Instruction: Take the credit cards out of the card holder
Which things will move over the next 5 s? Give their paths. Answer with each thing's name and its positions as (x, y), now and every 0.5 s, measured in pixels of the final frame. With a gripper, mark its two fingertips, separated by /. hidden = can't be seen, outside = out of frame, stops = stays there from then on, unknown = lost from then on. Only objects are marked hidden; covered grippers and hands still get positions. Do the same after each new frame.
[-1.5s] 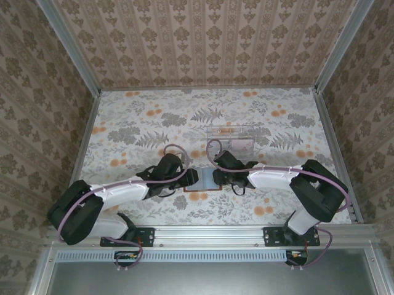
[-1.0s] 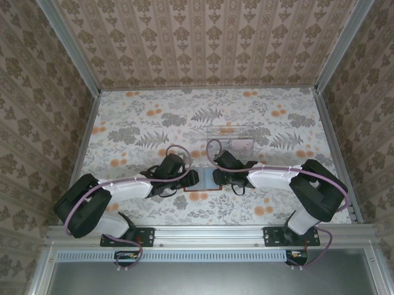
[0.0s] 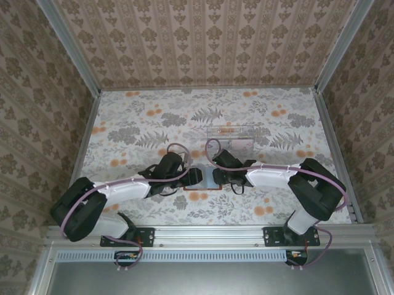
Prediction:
robot's left gripper: (190, 178)/(201, 176) (191, 177)/(201, 175) (191, 177)/(201, 175) (191, 176)/(202, 175) (193, 177)/(200, 175) (194, 176)/(194, 176) (190, 178)/(190, 178) stops
robot's right gripper: (216, 176)/(222, 175) (216, 176)/(222, 175) (220, 174)/(227, 173) (211, 172)/(217, 171) (207, 178)/(211, 178) (205, 178)/(208, 178) (203, 175)/(206, 175) (202, 177)/(206, 177) (201, 177)/(204, 177) (197, 176)/(201, 176) (201, 177)/(205, 178)

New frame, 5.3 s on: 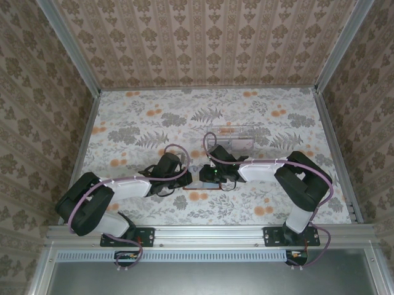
robot's right gripper: (201, 177)/(204, 178) (202, 177)/(203, 177) (210, 175)/(210, 175) (200, 174)/(203, 174) (201, 177)/(204, 177) (199, 177)/(201, 178) (199, 177)/(200, 177) (199, 177)/(200, 177) (200, 176)/(202, 177) (201, 176)/(202, 177) (205, 176)/(206, 176)

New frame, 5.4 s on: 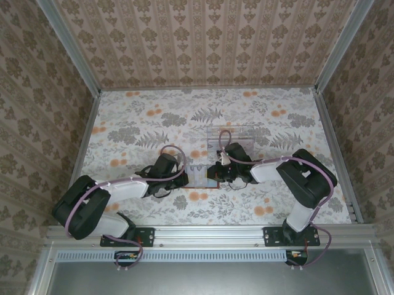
white patterned credit card: (200, 176) (201, 176) (203, 176) (208, 171) (213, 161) (217, 151) hidden hidden hidden hidden (215, 146)
robot's left gripper: (186, 180)/(186, 179) (186, 179)/(187, 179) (187, 179)/(187, 179) (187, 179)/(187, 179) (186, 180)/(186, 180) (173, 168)/(184, 166) (159, 178)/(171, 176) (157, 182)/(169, 179) stops
robot's right gripper: (206, 176)/(207, 176) (206, 175)/(207, 176) (209, 175)/(209, 176) (216, 174)/(216, 175) (234, 166)/(234, 166) (229, 157)/(229, 156) (221, 147)/(221, 147) (222, 146)/(222, 145) (220, 145)/(220, 144) (221, 146)/(222, 139) (219, 140)/(223, 133)

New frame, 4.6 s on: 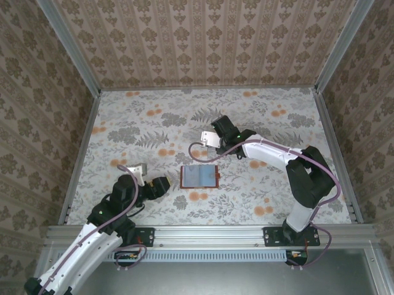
robot's left gripper: (156, 183)/(168, 180) (157, 183)/(168, 180) (167, 183)/(177, 180) (180, 180)/(189, 177) (184, 181)/(192, 179) (188, 180)/(196, 178) (184, 178)/(195, 176) (184, 179)/(194, 177) (185, 178)/(195, 177) (186, 178)/(195, 176) (196, 179)/(204, 178)
robot's right gripper: (221, 144)/(222, 137) (219, 140)/(223, 134) (217, 171)/(223, 168) (215, 179)/(222, 177) stops

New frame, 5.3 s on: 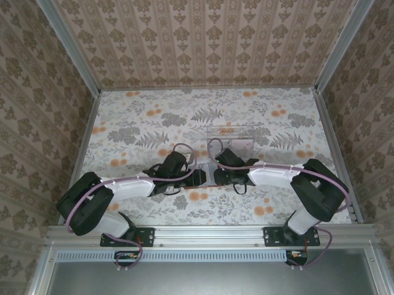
brown card holder with blue sleeves: (203, 176) (207, 175) (206, 175) (206, 174) (206, 174) (209, 173) (213, 172) stops
white patterned credit card: (198, 175) (200, 175) (200, 175) (200, 174) (200, 174) (203, 173) (208, 172) (211, 171) (210, 171) (209, 171) (216, 166)
robot's left gripper: (196, 179)/(205, 178) (194, 178)/(204, 177) (191, 175)/(197, 174) (191, 179)/(196, 178) (192, 179)/(197, 178) (192, 178)/(196, 178) (192, 179)/(196, 178) (203, 169)/(203, 169) (204, 173)/(204, 173) stops
robot's right gripper: (218, 177)/(225, 176) (220, 170)/(226, 169) (206, 175)/(210, 175) (204, 175)/(208, 175) (205, 175)/(207, 175) (209, 173)/(210, 173) (218, 171)/(218, 171) (217, 171)/(217, 171) (215, 172)/(217, 172) (214, 171)/(215, 171) (225, 170)/(225, 170)

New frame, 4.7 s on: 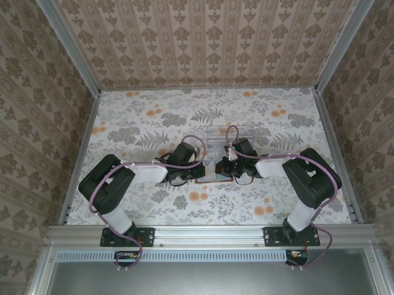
white patterned credit card: (209, 170) (222, 162) (235, 153) (221, 149) hidden hidden hidden hidden hidden hidden (215, 144)
robot's left gripper: (204, 173)/(204, 173) (204, 174)/(204, 174) (198, 167)/(203, 167) (164, 167)/(181, 166) (154, 173)/(171, 170) (153, 175)/(170, 171) stops
robot's right gripper: (214, 171)/(215, 171) (232, 169)/(232, 169) (244, 157)/(244, 157) (221, 148)/(222, 147) (218, 146)/(218, 145) (220, 144)/(220, 144) (221, 145)/(221, 145) (223, 141)/(223, 140) (221, 144)/(222, 141) (222, 144)/(223, 138) (222, 142)/(225, 135)

